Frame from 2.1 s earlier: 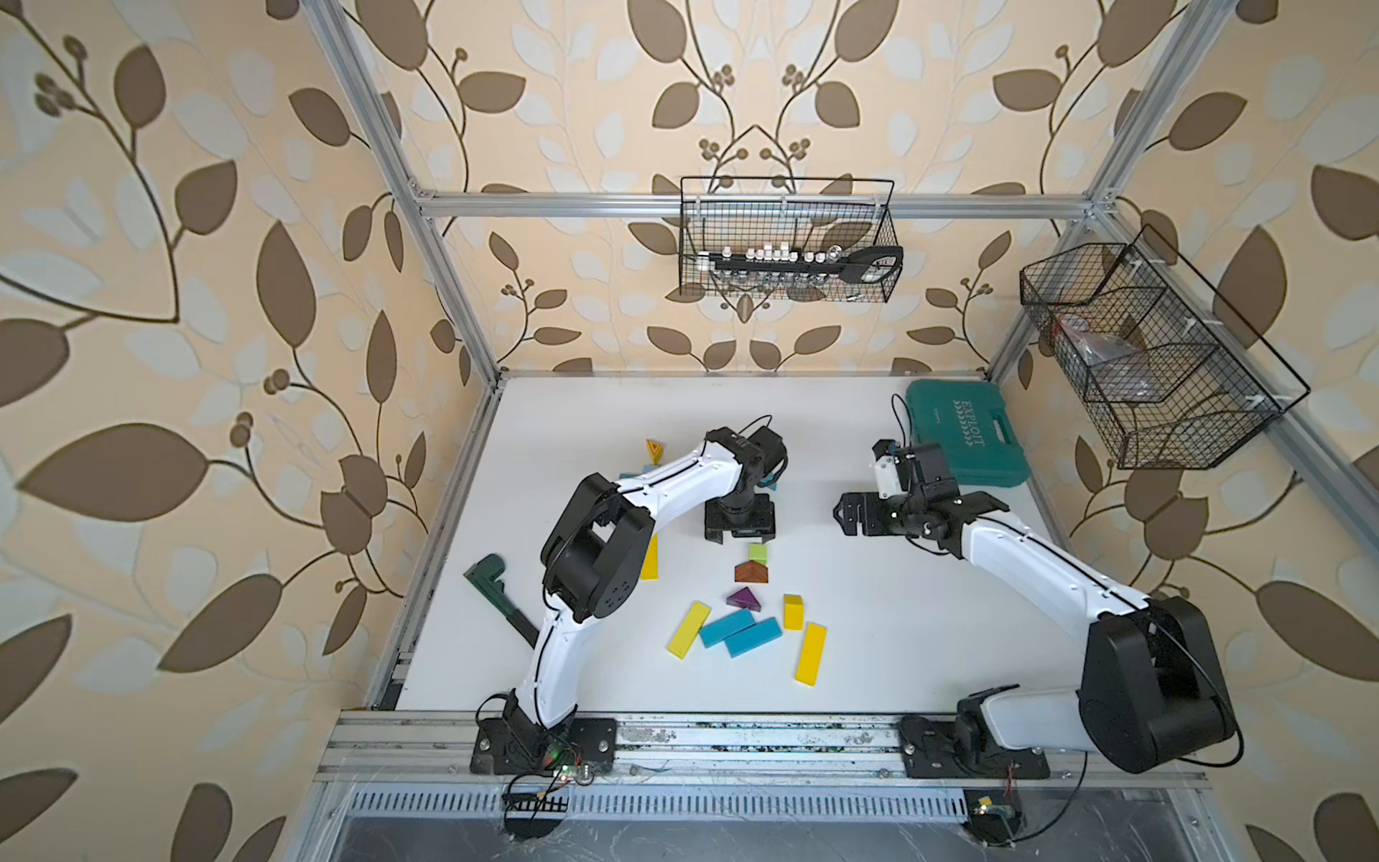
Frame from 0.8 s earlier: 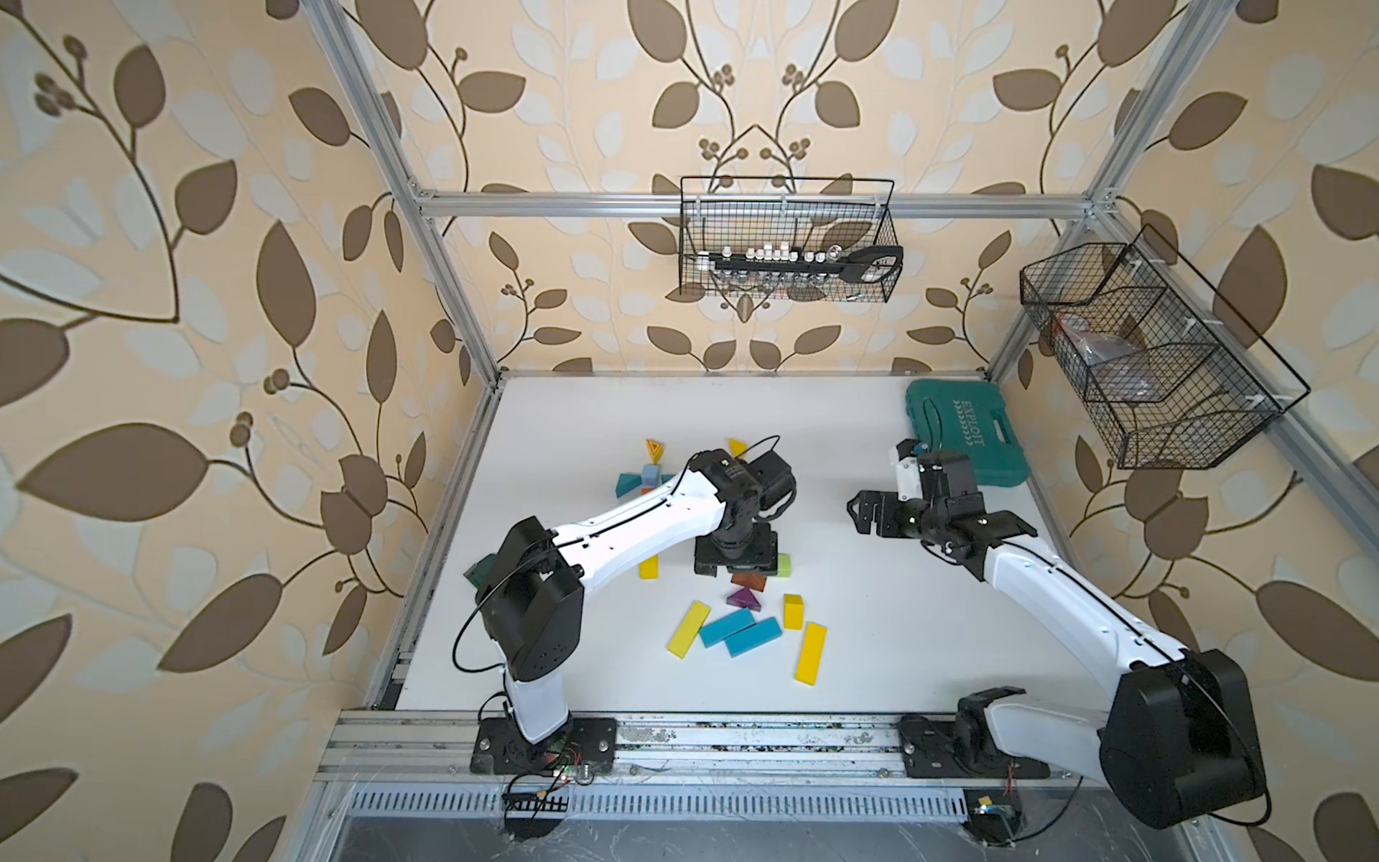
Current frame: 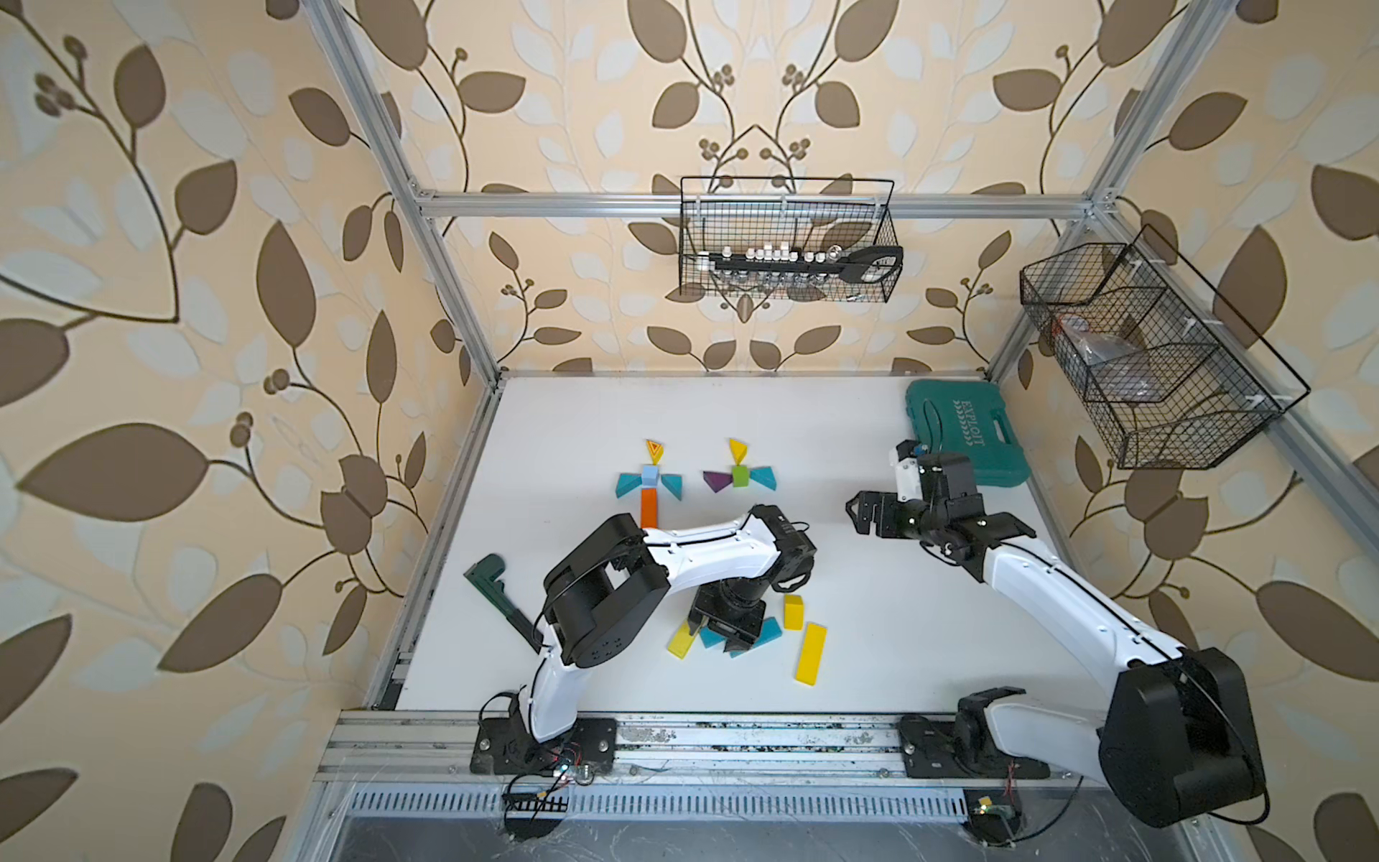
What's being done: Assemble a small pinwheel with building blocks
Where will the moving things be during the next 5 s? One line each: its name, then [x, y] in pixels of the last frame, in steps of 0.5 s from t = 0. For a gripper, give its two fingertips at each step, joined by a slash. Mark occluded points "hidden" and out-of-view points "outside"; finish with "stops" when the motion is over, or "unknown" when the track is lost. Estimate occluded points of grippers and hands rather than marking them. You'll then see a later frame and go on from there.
long teal block: [726, 627] [726, 627] [722, 621] [723, 619] [734, 597] [752, 562] [730, 524] [743, 519] stops
robot's left gripper: [694, 635]/[725, 649] [705, 629]/[724, 639] [700, 622]/[727, 637] [717, 615]/[738, 627] [717, 619]/[729, 627] [745, 559]/[760, 563] [728, 527]/[741, 527] [739, 523]/[752, 522] stops

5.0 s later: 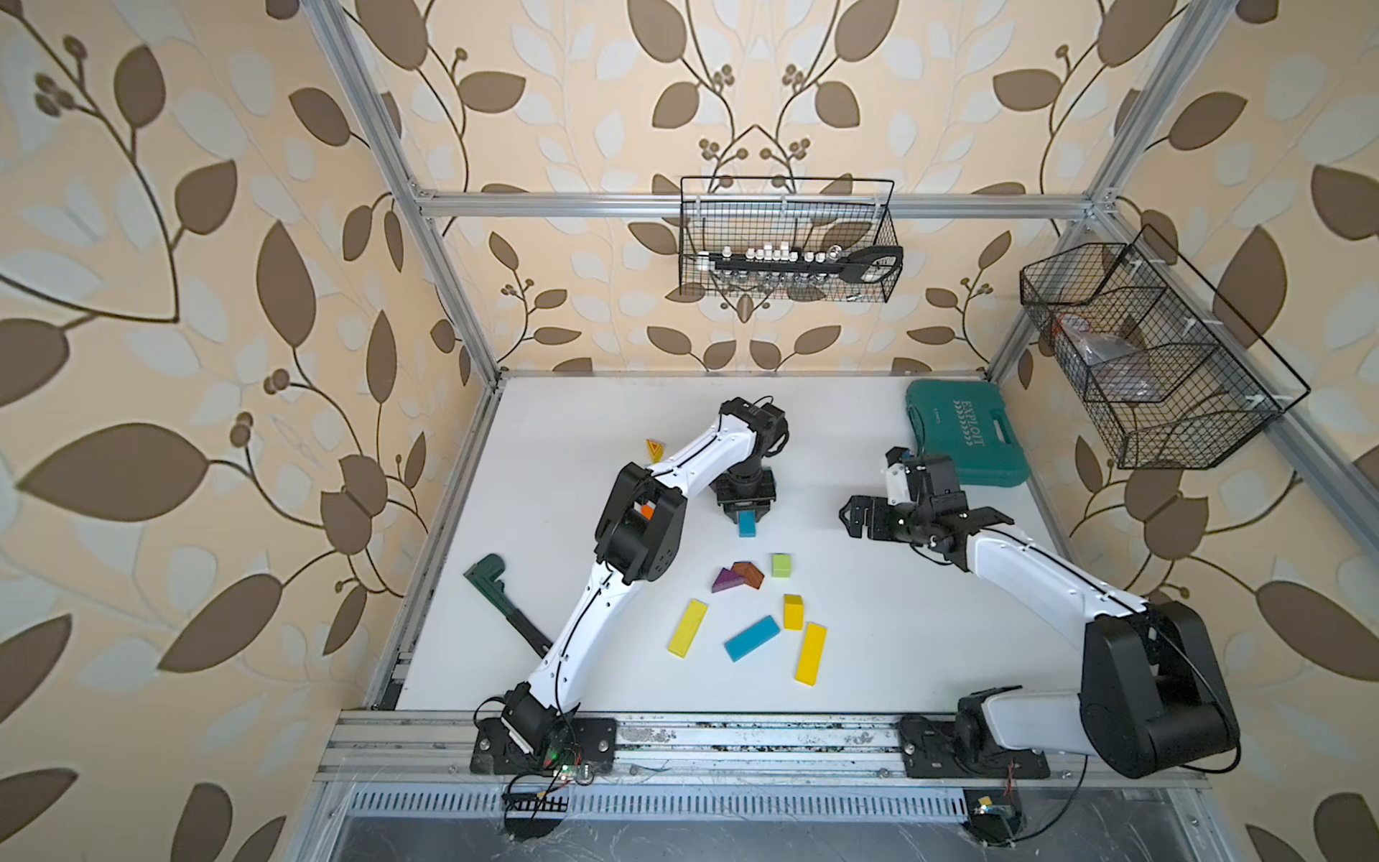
brown wedge block: [748, 573] [748, 573] [748, 573] [748, 573] [748, 573] [733, 571] [700, 587] hidden hidden hidden [694, 590]
purple wedge block: [726, 580] [726, 580] [726, 580] [726, 580] [726, 580] [724, 584] [697, 606] stops
long teal block: [752, 638] [752, 638] [752, 638] [752, 638] [752, 638] [752, 638] [752, 638] [752, 638] [751, 638] [746, 628] [740, 577]
robot's left gripper: [740, 523]/[759, 521] [737, 524]/[755, 523] [735, 524]/[757, 522] [718, 537]/[759, 537] [723, 568]/[762, 574] [719, 575]/[750, 581] [682, 592]/[714, 597] [720, 603]/[761, 623] [728, 629]/[763, 652] [740, 635]/[753, 643] [743, 579]/[757, 580]
robot's right gripper: [841, 515]/[888, 519] [841, 515]/[887, 520] [841, 515]/[887, 520] [843, 524]/[889, 528] [833, 538]/[880, 538] stops

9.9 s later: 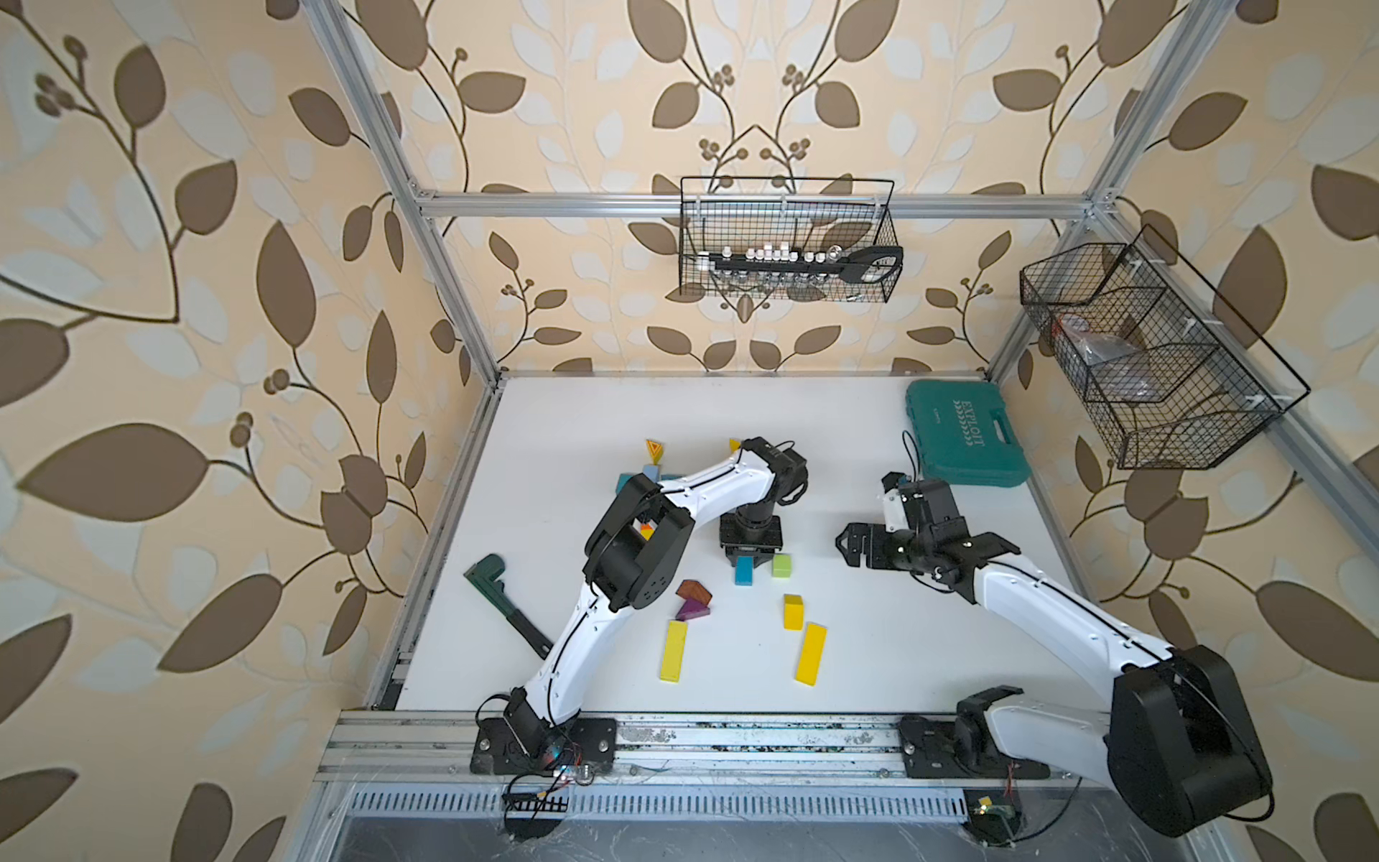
robot's left gripper: [736, 565]/[755, 565] [738, 564]/[755, 564] [735, 564]/[755, 565] [721, 566]/[749, 567] [728, 559]/[756, 558] [732, 563]/[759, 563] [736, 561]/[759, 560] [734, 561]/[758, 561] [699, 560]/[744, 557] [637, 582]/[694, 577] [627, 579]/[684, 575]
robot's right gripper: [837, 543]/[885, 546] [837, 543]/[884, 546] [835, 543]/[882, 547] [807, 564]/[850, 560] [804, 560]/[851, 554] [809, 558]/[858, 554] [810, 560]/[859, 555] [810, 560]/[859, 556] [784, 567]/[829, 557] [769, 569]/[804, 561] [779, 566]/[793, 563]

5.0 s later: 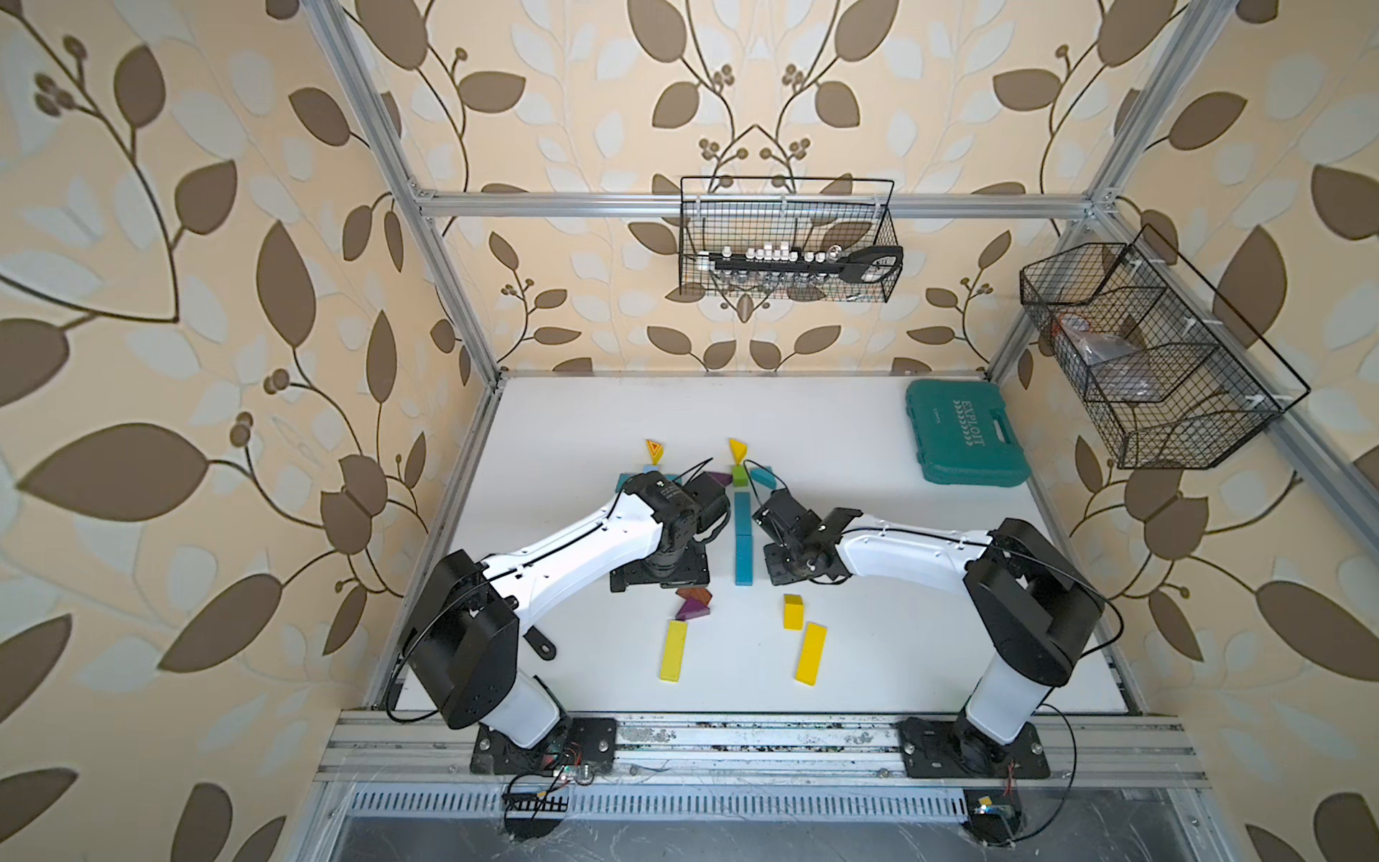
robot's left gripper: [627, 579]/[684, 575] [628, 576]/[684, 574] [640, 573]/[695, 572] [647, 579]/[702, 578] [660, 595]/[708, 595] [680, 596]/[711, 596] [690, 587]/[723, 586] [691, 586]/[720, 584] [699, 581]/[722, 579] stops
robot's right gripper: [779, 566]/[793, 563] [822, 506]/[836, 506] [820, 481]/[833, 481] [815, 476]/[841, 475] [827, 460]/[866, 461] [833, 506]/[872, 509] [831, 511]/[870, 513] stops

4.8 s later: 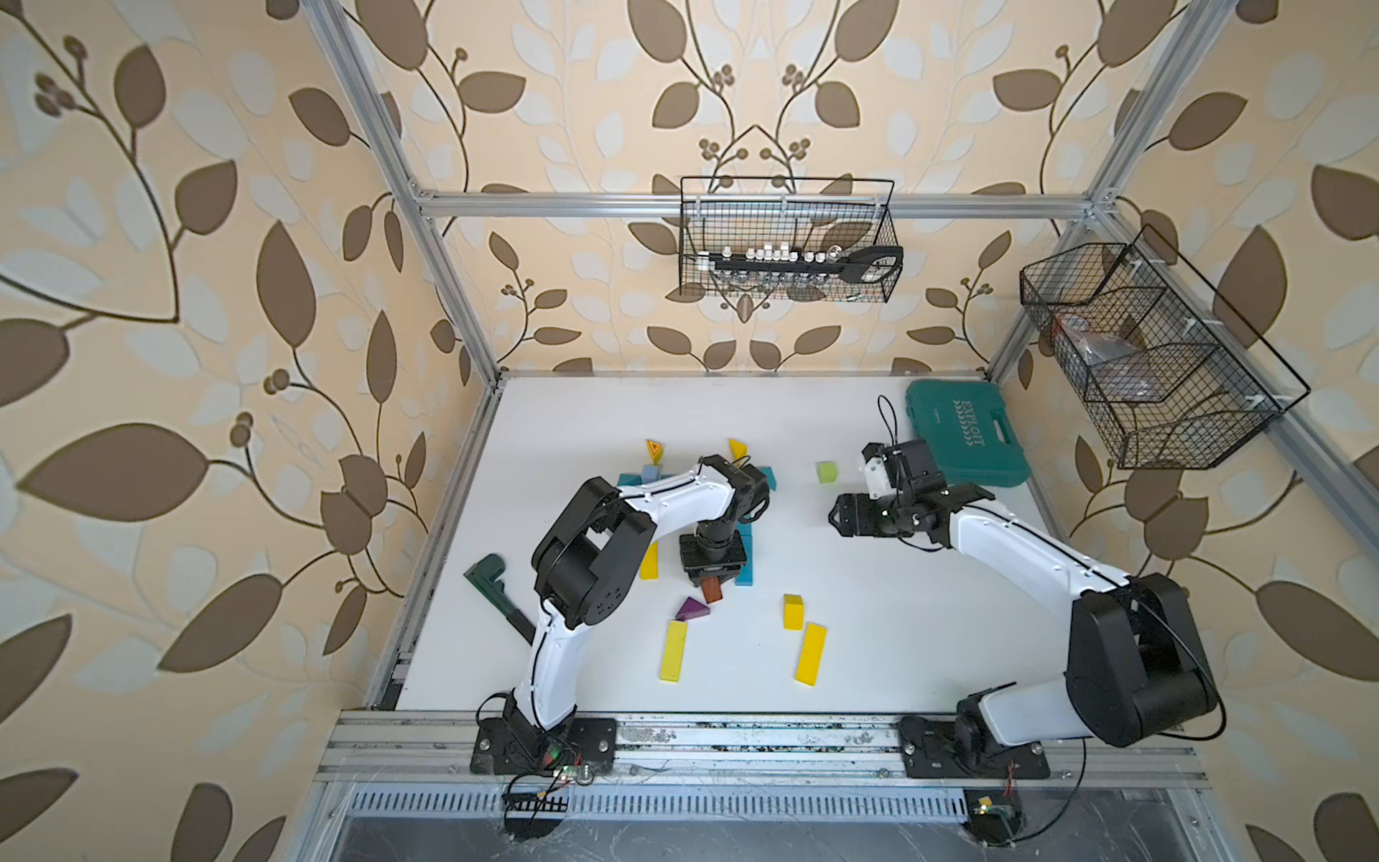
brown wedge block: [711, 584] [711, 562] [742, 542] [754, 533] [754, 529] [770, 522] hidden hidden hidden hidden hidden
robot's left gripper: [699, 584]/[719, 581] [703, 557]/[718, 554] [745, 521]/[757, 515] [755, 529]/[764, 523] [754, 528]/[763, 521] [743, 532]/[769, 512] [684, 499]/[716, 476] [650, 531]/[689, 511] stops
robot's right gripper: [830, 519]/[869, 519] [796, 539]/[828, 531] [753, 562]/[773, 531] [748, 557]/[757, 520] [743, 540]/[753, 518] [744, 539]/[759, 519] [845, 481]/[871, 483] [850, 466]/[875, 471] [846, 459]/[870, 465] stops

